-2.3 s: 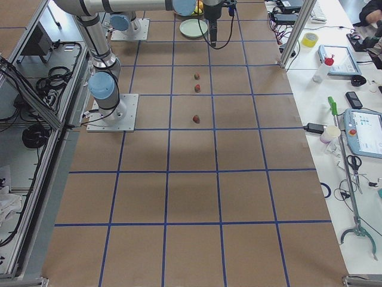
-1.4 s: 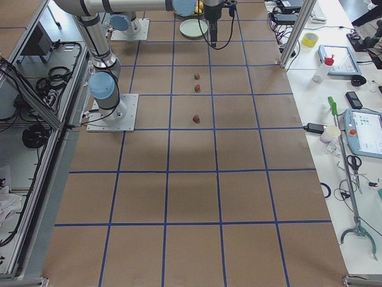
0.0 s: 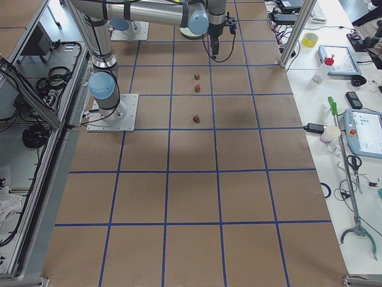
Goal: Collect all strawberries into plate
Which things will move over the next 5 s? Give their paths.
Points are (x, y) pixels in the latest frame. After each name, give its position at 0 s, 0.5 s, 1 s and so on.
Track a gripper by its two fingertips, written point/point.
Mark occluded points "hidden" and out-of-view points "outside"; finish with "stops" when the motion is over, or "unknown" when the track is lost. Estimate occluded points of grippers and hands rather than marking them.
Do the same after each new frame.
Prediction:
robot's right gripper: (212, 47)/(213, 59) (201, 56)/(202, 66) (196, 62)/(196, 73) (195, 67)/(195, 77) (195, 71)/(195, 79) (196, 74)/(196, 79) (200, 63)/(199, 68) (197, 47)/(196, 52) (198, 41)/(197, 45) (198, 42)/(197, 49) (204, 46)/(203, 57)

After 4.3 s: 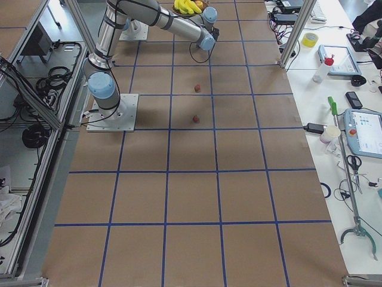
small red strawberry: (198, 88) (198, 88) (198, 88) (198, 88) (198, 88) (198, 88) (200, 79) (202, 70) (201, 63) (200, 57) (201, 55)
robot's right gripper: (198, 42)/(197, 47) (201, 42)/(199, 53) (207, 55)/(207, 66) (203, 77)/(202, 89) (201, 81)/(199, 92) (198, 83)/(196, 93) (198, 85)/(197, 90) (203, 65)/(202, 70) (203, 49)/(202, 53) (199, 50)/(198, 54) (202, 46)/(201, 56)

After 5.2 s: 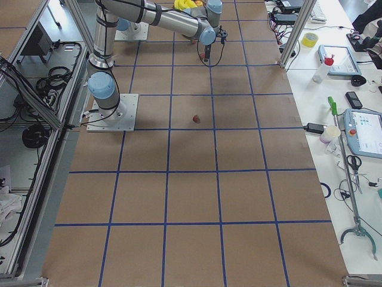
small red strawberry: (196, 119) (196, 119) (196, 119) (196, 119) (196, 119) (196, 119) (198, 100) (199, 75) (200, 57) (200, 47) (199, 49)
robot's right gripper: (206, 51)/(205, 61) (209, 72)/(210, 84) (207, 96)/(209, 108) (200, 109)/(201, 120) (197, 112)/(198, 123) (196, 115)/(197, 122) (197, 110)/(197, 114) (201, 75)/(200, 79) (201, 50)/(200, 53) (199, 45)/(199, 49) (197, 46)/(197, 50)

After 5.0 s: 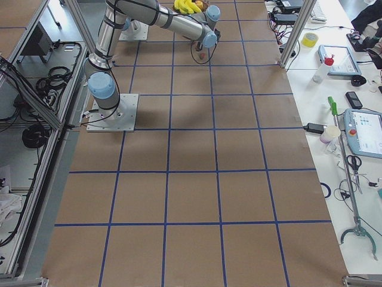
small red strawberry: (199, 49) (202, 51) (205, 52) (208, 54) stops
robot's left gripper: outside/(193, 3) outside/(193, 4) outside/(193, 3) outside/(192, 5) outside/(192, 5) outside/(192, 6) outside/(192, 6) outside/(192, 6) outside/(193, 6) (197, 2)/(199, 9) (205, 13)/(206, 20)
robot's right gripper: (197, 46)/(197, 50) (200, 43)/(198, 53) (209, 44)/(208, 54) (217, 59)/(219, 70) (221, 53)/(222, 65) (215, 35)/(217, 47) (209, 30)/(211, 41) (209, 34)/(213, 45) stops

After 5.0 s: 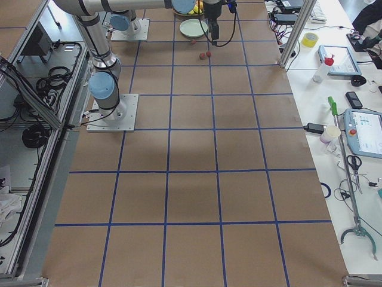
small red strawberry: (208, 54) (208, 54) (208, 54) (208, 54) (208, 54) (208, 53) (209, 52) (207, 45) (204, 35) (200, 25) (198, 23)
robot's left gripper: (204, 12)/(206, 19) (211, 28)/(212, 34) (212, 42)/(213, 48) (211, 49)/(211, 55) (210, 51)/(210, 56) (208, 51)/(208, 57) (208, 53)/(208, 55) (211, 43)/(211, 45) (211, 27)/(211, 29) (199, 25)/(199, 27) (194, 24)/(195, 26)

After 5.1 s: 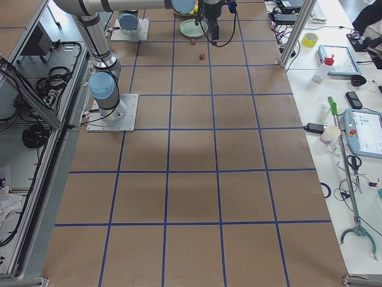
small red strawberry: (202, 56) (202, 56) (202, 56) (202, 56) (202, 56) (202, 56) (202, 56) (203, 55) (204, 49) (203, 35) (202, 26)
robot's left gripper: (195, 23)/(195, 26) (197, 18)/(198, 24) (202, 23)/(204, 30) (206, 35)/(208, 42) (203, 46)/(205, 53) (201, 52)/(202, 58) (201, 54)/(202, 60) (202, 56)/(202, 58) (204, 49)/(205, 51) (204, 33)/(205, 36) (198, 25)/(198, 28)

